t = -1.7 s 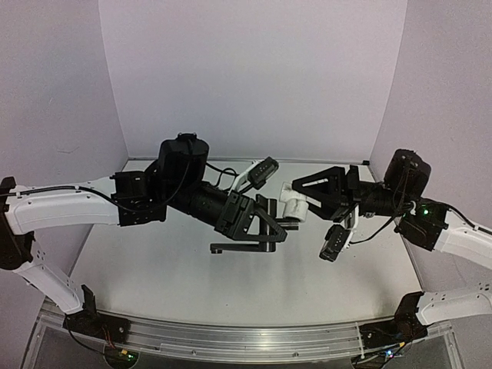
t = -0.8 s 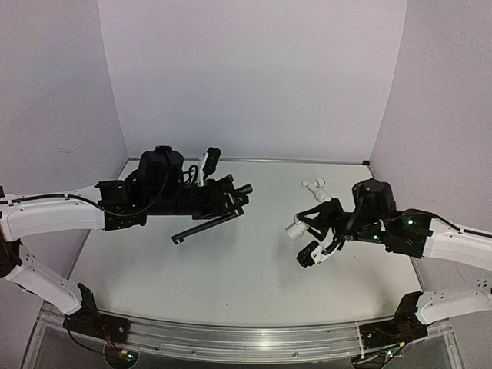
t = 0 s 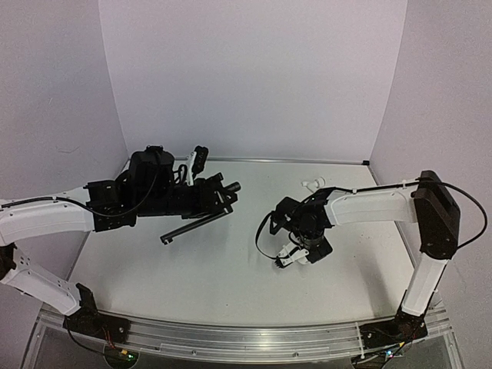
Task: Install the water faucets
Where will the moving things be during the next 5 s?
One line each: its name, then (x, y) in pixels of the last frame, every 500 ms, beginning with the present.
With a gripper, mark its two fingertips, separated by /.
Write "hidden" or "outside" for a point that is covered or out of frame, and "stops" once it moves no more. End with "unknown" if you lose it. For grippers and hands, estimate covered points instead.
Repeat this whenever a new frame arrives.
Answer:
dark metal faucet: (210, 205) (209, 205) (207, 205) (203, 206) (200, 206) (198, 204) (198, 205) (198, 205) (200, 206) (211, 205) (224, 203)
white pipe elbow fitting: (303, 256) (296, 255) (289, 254) (283, 255) (283, 255) (283, 255) (282, 255) (282, 255) (282, 236) (288, 168) (297, 171)
robot's left gripper: (228, 200)/(235, 198) (227, 199)/(234, 197) (224, 199)/(231, 197) (220, 201)/(227, 198) (217, 200)/(224, 198) (215, 197)/(222, 195) (215, 199)/(222, 197) (215, 199)/(222, 197) (216, 200)/(223, 198) (231, 203)/(235, 203) (244, 205)/(243, 204)
robot's right gripper: (315, 254)/(310, 246) (310, 254)/(307, 245) (302, 255)/(301, 245) (295, 254)/(294, 242) (286, 259)/(282, 234) (284, 253)/(276, 229) (286, 265)/(279, 247) (282, 263)/(277, 251) (280, 259)/(278, 250) (284, 172)/(282, 158) (304, 192)/(302, 174)

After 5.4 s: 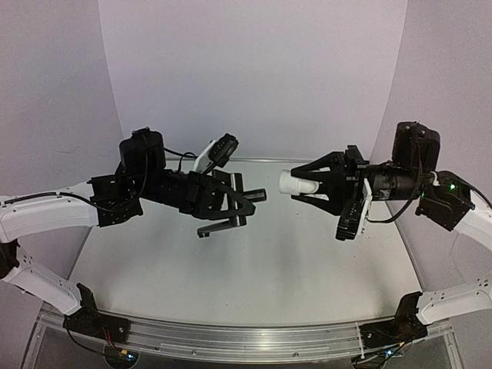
dark metal faucet: (234, 204) (242, 206) (246, 209) (247, 209) (247, 216) (248, 219) (248, 221) (247, 221) (247, 219) (240, 205) (233, 189)
white pipe elbow fitting: (298, 183) (297, 198) (299, 204) (299, 212) (299, 214) (299, 218) (298, 221) (296, 221) (296, 221) (292, 202) (287, 183)
robot's left gripper: (253, 209)/(251, 207) (263, 215)/(260, 213) (267, 221)/(265, 220) (269, 219)/(269, 218) (269, 227)/(269, 227) (270, 231)/(269, 230) (269, 234)/(268, 234) (268, 235)/(268, 236) (268, 232)/(267, 236) (267, 221)/(264, 228) (259, 192)/(261, 205)
robot's right gripper: (293, 192)/(294, 175) (293, 205)/(293, 190) (294, 214)/(294, 201) (294, 221)/(294, 208) (294, 221)/(293, 208) (295, 226)/(294, 213) (293, 229)/(293, 216) (292, 231)/(292, 219) (289, 233)/(288, 216) (286, 223)/(285, 201) (278, 194)/(277, 174)

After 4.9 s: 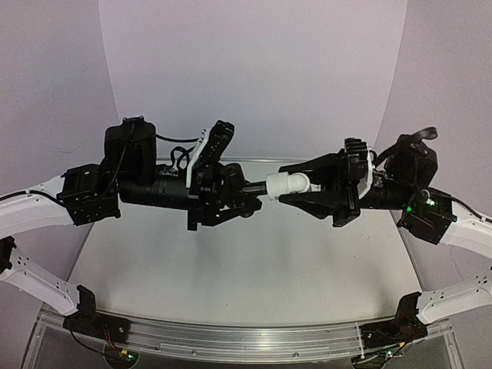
dark metal faucet: (234, 191) (220, 177) (216, 174) (221, 191) (226, 201) (232, 212) (228, 209) (223, 204) (219, 200) (214, 200) (219, 200)
white pipe elbow fitting: (288, 184) (281, 177) (281, 175) (267, 185) (275, 196) (283, 208) (278, 204) (271, 199) (265, 195) (261, 194) (267, 189)
robot's left gripper: (260, 195)/(262, 206) (251, 179)/(256, 193) (248, 176)/(255, 190) (237, 193)/(243, 201) (242, 214)/(244, 215) (254, 220)/(254, 217) (257, 218)/(257, 216) (249, 208)/(249, 210) (236, 205)/(237, 211) (231, 205)/(234, 211) (240, 202)/(242, 203)
robot's right gripper: (278, 196)/(278, 176) (271, 180)/(271, 170) (265, 174)/(267, 163) (273, 176)/(283, 139) (315, 203)/(324, 141) (299, 229)/(294, 191) (286, 217)/(283, 194) (274, 201)/(274, 182) (263, 190)/(265, 184) (268, 156)/(274, 153) (284, 179)/(285, 126)

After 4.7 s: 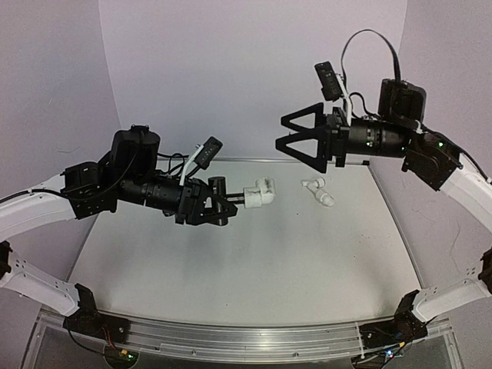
dark metal faucet: (213, 201) (223, 199) (225, 198) (223, 196) (214, 194) (214, 195) (224, 199) (235, 204) (232, 200) (223, 192) (219, 197)
white pipe elbow fitting: (260, 194) (271, 186) (275, 187) (274, 192) (266, 193) (264, 191) (274, 197) (286, 203) (282, 196) (272, 182) (268, 189)
robot's left gripper: (232, 207)/(236, 211) (245, 200)/(246, 199) (253, 210)/(253, 207) (245, 197)/(246, 201) (238, 195)/(242, 207) (235, 202)/(238, 210) (250, 208)/(252, 207) (258, 214)/(258, 211) (259, 209)/(260, 207) (244, 194)/(244, 197) (239, 214)/(240, 221)
robot's right gripper: (278, 143)/(282, 122) (283, 204)/(279, 151) (283, 206)/(279, 182) (273, 199)/(271, 180) (267, 208)/(266, 196) (295, 190)/(291, 130) (298, 223)/(290, 177) (284, 213)/(281, 185) (280, 209)/(279, 186) (266, 183)/(268, 163) (268, 161)/(274, 144)

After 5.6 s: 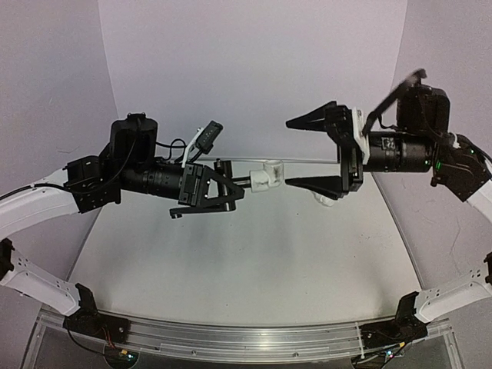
dark metal faucet: (218, 189) (229, 190) (232, 190) (232, 190) (222, 184) (218, 193) (222, 201) (228, 207) (233, 212) (225, 195) (225, 197)
white pipe elbow fitting: (268, 176) (278, 174) (279, 178) (279, 183) (268, 178) (267, 192) (271, 200) (278, 204) (284, 207) (272, 184) (272, 186)
robot's left gripper: (240, 194)/(243, 194) (251, 190)/(251, 185) (255, 198)/(255, 192) (251, 196)/(250, 192) (242, 188)/(242, 191) (239, 195)/(242, 203) (238, 197)/(242, 198) (243, 202)/(244, 197) (257, 216)/(257, 211) (247, 197)/(247, 194) (249, 202)/(249, 201)
robot's right gripper: (287, 178)/(288, 125) (288, 225)/(280, 191) (279, 203)/(276, 176) (272, 192)/(272, 170) (261, 187)/(263, 169) (259, 187)/(257, 177) (290, 172)/(293, 121) (294, 224)/(286, 179) (284, 210)/(281, 191) (275, 192)/(276, 171) (270, 195)/(272, 159)

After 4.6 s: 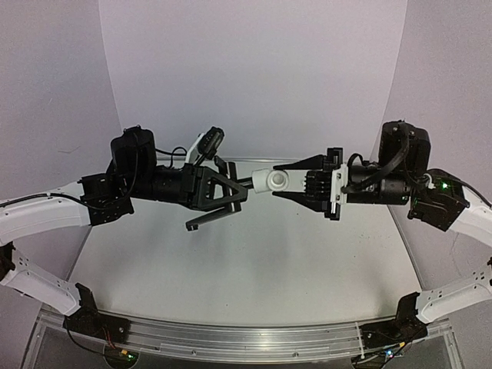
dark metal faucet: (224, 193) (226, 197) (225, 205) (228, 207) (233, 206) (235, 202) (226, 194) (217, 187) (213, 189) (222, 199) (227, 201)
white pipe elbow fitting: (271, 181) (272, 187) (272, 198) (276, 200) (282, 196) (281, 193) (273, 187) (268, 181) (261, 179) (271, 193) (276, 195)
robot's left gripper: (247, 197)/(247, 194) (249, 201)/(249, 201) (246, 215)/(247, 215) (246, 202)/(247, 199) (259, 206)/(259, 199) (258, 209)/(257, 202) (246, 197)/(244, 199) (241, 182)/(244, 192) (235, 190)/(237, 192) (247, 206)/(248, 203) (251, 209)/(252, 205)
robot's right gripper: (274, 192)/(275, 169) (269, 193)/(271, 157) (267, 171)/(275, 139) (276, 168)/(280, 130) (282, 212)/(276, 185) (277, 199)/(275, 182) (262, 199)/(262, 177) (256, 196)/(255, 170) (290, 214)/(289, 152) (287, 217)/(283, 187) (276, 210)/(274, 193)

